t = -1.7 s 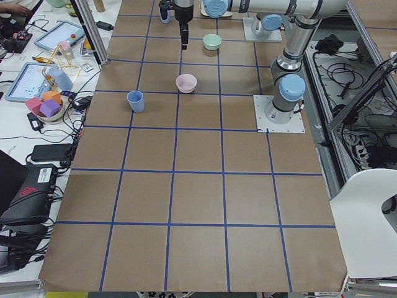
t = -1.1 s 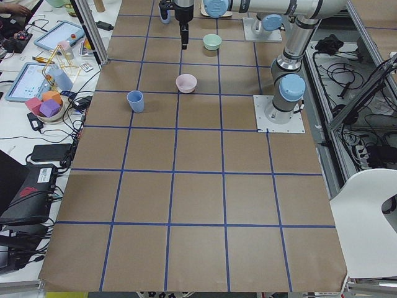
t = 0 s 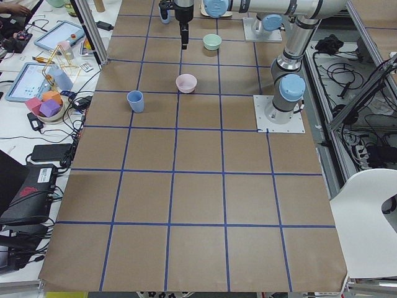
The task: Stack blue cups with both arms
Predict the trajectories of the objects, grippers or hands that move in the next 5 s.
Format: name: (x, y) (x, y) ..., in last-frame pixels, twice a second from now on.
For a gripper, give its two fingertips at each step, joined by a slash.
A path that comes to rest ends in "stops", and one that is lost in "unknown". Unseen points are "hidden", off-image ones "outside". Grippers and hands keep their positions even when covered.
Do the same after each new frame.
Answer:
blue cup: (136, 101) (136, 101) (136, 101) (136, 101) (136, 101) (136, 101) (136, 101) (136, 101) (134, 100) (137, 90) (146, 66)
robot's left gripper: (184, 50)/(183, 38) (184, 50)/(183, 38) (184, 50)/(183, 38) (178, 53)/(177, 40) (150, 66)/(152, 54) (131, 85)/(135, 73) (133, 96)/(137, 84) (135, 99)/(138, 89) (136, 95)/(136, 94) (136, 83)/(137, 82) (148, 55)/(148, 54)
robot's right gripper: outside outside outside outside outside outside outside outside (160, 6)/outside (162, 11)/(161, 5) (167, 11)/(166, 10)

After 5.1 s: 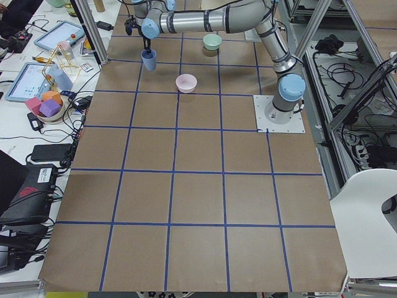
blue cup: (149, 60) (163, 57) (176, 54) (178, 55) stops
blue cup: (169, 6) hidden hidden hidden hidden hidden (180, 31) (180, 33) (179, 36) (179, 40) (179, 43)
robot's left gripper: (153, 51)/(153, 50) (171, 46)/(171, 46) (176, 49)/(176, 48) (177, 51)/(177, 48) (174, 39)/(173, 29) (176, 29)/(176, 17) (189, 41)/(190, 29) (185, 47)/(187, 35) (181, 47)/(183, 34) stops
robot's right gripper: (167, 10)/(167, 10) (166, 4)/(166, 3) (165, 1)/(165, 1) outside outside (171, 7)/(171, 6) (181, 22)/(180, 22) (181, 34)/(181, 34) (181, 37)/(181, 37) stops

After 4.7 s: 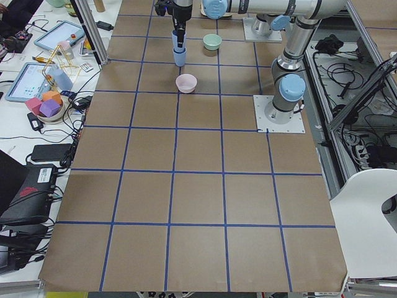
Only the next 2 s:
blue cup: (179, 41) (179, 45) (179, 48) stops
robot's right gripper: (180, 37)/(180, 37) (179, 38)/(180, 35) (173, 28)/(174, 20) (175, 6)/outside outside

